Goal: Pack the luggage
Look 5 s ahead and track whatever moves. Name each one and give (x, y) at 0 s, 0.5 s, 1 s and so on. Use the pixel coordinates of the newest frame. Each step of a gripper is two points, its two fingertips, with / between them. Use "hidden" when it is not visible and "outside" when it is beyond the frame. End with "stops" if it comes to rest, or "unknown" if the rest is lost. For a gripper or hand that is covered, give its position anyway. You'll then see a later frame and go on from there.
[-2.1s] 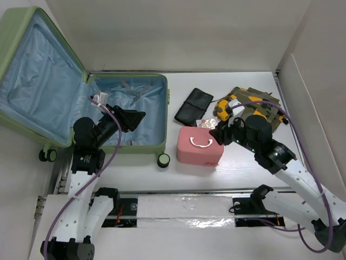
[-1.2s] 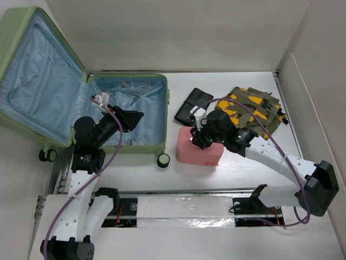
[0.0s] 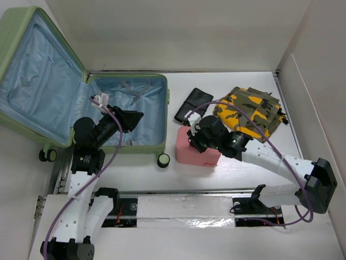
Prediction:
pink vanity case: (198, 147) (198, 139) (175, 106) (140, 98) (116, 93) (111, 94) stops
black pouch: (194, 108) (194, 108) hidden hidden (194, 108) (192, 108) (180, 104) (154, 94) (144, 122) stops
clear plastic packet with red strip: hidden hidden (212, 133) (212, 133) (212, 133) (213, 133) (216, 134) (220, 137) (220, 137) (216, 135) (213, 133)
robot's left gripper: (137, 111)/(142, 112) (137, 112)/(142, 113) (132, 109)/(137, 110) (109, 99)/(118, 100) (114, 102)/(122, 102) (117, 102)/(125, 102) stops
robot's right gripper: (192, 142)/(192, 142) (199, 131)/(199, 131) (177, 99)/(177, 99) (125, 101)/(132, 94) (196, 90)/(205, 89) (197, 109)/(209, 110) (201, 103)/(201, 103) (165, 83)/(172, 80) (213, 109)/(216, 109) (208, 130)/(220, 129) (205, 130)/(205, 130)

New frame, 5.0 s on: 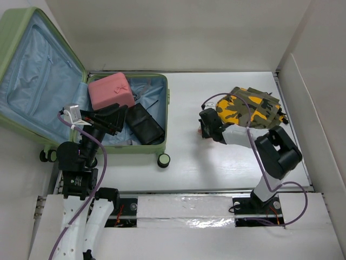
clear plastic packet with red strip: (213, 133) (181, 132) (145, 131) (110, 131) stops
folded yellow-green camouflage garment: (250, 114) (250, 114) (250, 114) (249, 114) (231, 115) (232, 116) (225, 114) (199, 105) (137, 103) (130, 109) (130, 109)
robot's left gripper: (118, 102)/(126, 104) (116, 102)/(124, 102) (133, 100)/(134, 100) (201, 109)/(204, 109) (196, 118)/(210, 117) (198, 123)/(213, 121) (213, 120)/(214, 120) (202, 100)/(204, 100) (113, 104)/(115, 102) (97, 118)/(107, 110) (40, 128)/(41, 124)
robot's right gripper: (206, 131)/(206, 131) (139, 109)/(153, 100) (244, 111)/(250, 114) (258, 122)/(264, 129) (231, 126)/(238, 131) (236, 118)/(248, 122) (225, 113)/(237, 114) (232, 110)/(245, 111) (231, 111)/(245, 112) (235, 113)/(236, 113) (224, 117)/(225, 117)

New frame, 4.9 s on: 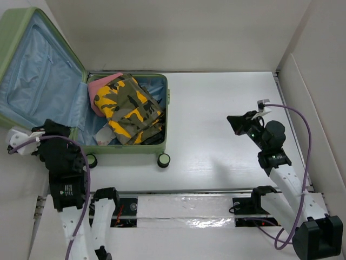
green hard-shell suitcase: (82, 92) (82, 92) (82, 91) (88, 92) (99, 88) (118, 87) (140, 92) (143, 93) (143, 93) (152, 97) (172, 108)
pink vanity case: (111, 94) (111, 94) (111, 94) (112, 94) (119, 90) (125, 85) hidden hidden hidden hidden hidden
black pouch: (142, 124) (142, 124) (142, 124) (145, 122) (153, 116) (158, 111) hidden hidden hidden hidden hidden
clear plastic packet with red strip: (110, 131) (110, 131) (110, 131) (113, 131) (121, 126) (126, 120) hidden hidden hidden hidden hidden
folded yellow-green camouflage garment: (130, 109) (130, 109) (130, 109) (132, 108) (139, 103) (145, 97) hidden hidden hidden hidden hidden
robot's left gripper: (48, 120)/(49, 117) (33, 140)/(42, 124) (29, 135)/(35, 126) (54, 125)/(56, 122) (76, 127)/(81, 126) (117, 111)/(120, 112) (124, 111)/(130, 112) (87, 90)/(93, 85) (91, 107)/(94, 102) (111, 122)/(113, 118) (128, 144)/(138, 135)
robot's right gripper: (227, 116)/(227, 116) (215, 120)/(222, 117) (212, 122)/(217, 118) (210, 122)/(215, 119) (207, 124)/(213, 122) (201, 123)/(212, 120) (201, 116)/(206, 115) (207, 100)/(207, 100) (195, 96)/(195, 96) (196, 99)/(196, 99) (221, 82)/(223, 82)

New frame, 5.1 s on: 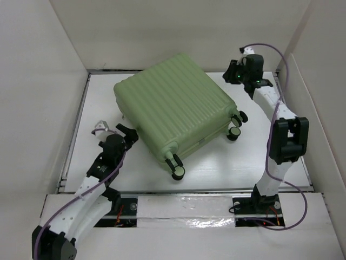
green hard-shell suitcase: (176, 110) (176, 110) (175, 109) (171, 110) (169, 112) (169, 113) (177, 107) (179, 105) (185, 102) stops
robot's left gripper: (122, 140)/(134, 130) (95, 55)/(96, 52) (117, 75)/(119, 74) (139, 91)/(140, 90) (126, 119)/(127, 117) (142, 148)/(144, 147) (146, 132)/(147, 132) (123, 129)/(131, 123) (125, 109)/(136, 100) (115, 90)/(122, 80) (132, 86)/(139, 79)
robot's right gripper: (225, 76)/(229, 76) (231, 114)/(231, 114) (222, 141)/(222, 141) (215, 128)/(215, 128) (210, 100)/(210, 100) (191, 71)/(200, 70) (214, 68)/(215, 68) (221, 118)/(221, 118) (226, 122)/(226, 122) (237, 125)/(237, 125) (223, 124)/(223, 124)

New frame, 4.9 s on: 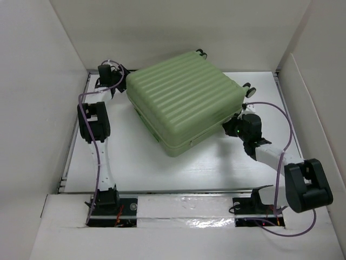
green hard-shell suitcase: (185, 102) (181, 104) (178, 104) stops
robot's left gripper: (131, 84)/(137, 77) (129, 108)/(133, 100) (109, 84)/(112, 76) (177, 121)/(179, 121) (177, 162)/(181, 163) (182, 153)/(187, 155) (185, 153)/(189, 154) (188, 148)/(192, 150) (192, 141)/(196, 142) (180, 133)/(188, 135) (100, 93)/(104, 87)
robot's right gripper: (224, 124)/(224, 124) (219, 119)/(219, 119) (218, 120)/(219, 120) (213, 131)/(213, 131) (217, 144)/(220, 143) (212, 140)/(218, 136) (211, 135)/(215, 132) (212, 135)/(212, 135) (208, 153)/(208, 153) (191, 151)/(191, 151) (193, 152)/(193, 152)

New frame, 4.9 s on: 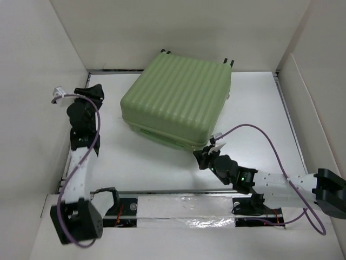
green hard-shell suitcase: (178, 101) (183, 104) (183, 113) (185, 119) (190, 120) (190, 118) (180, 110) (183, 107) stops
robot's left gripper: (97, 91)/(101, 85) (126, 106)/(129, 100) (131, 118)/(135, 114) (134, 122)/(139, 118) (139, 123)/(143, 121) (143, 128)/(146, 127) (150, 142)/(156, 141) (116, 106)/(130, 94) (117, 101)/(126, 86) (123, 99)/(130, 84) (123, 88)/(125, 80)
robot's right gripper: (193, 152)/(193, 152) (181, 147)/(181, 147) (141, 150)/(141, 150) (135, 182)/(140, 163) (251, 105)/(251, 105) (227, 103)/(227, 103) (201, 75)/(204, 74) (214, 60)/(217, 59) (203, 111)/(211, 106) (204, 120)/(212, 114) (204, 124)/(215, 115)

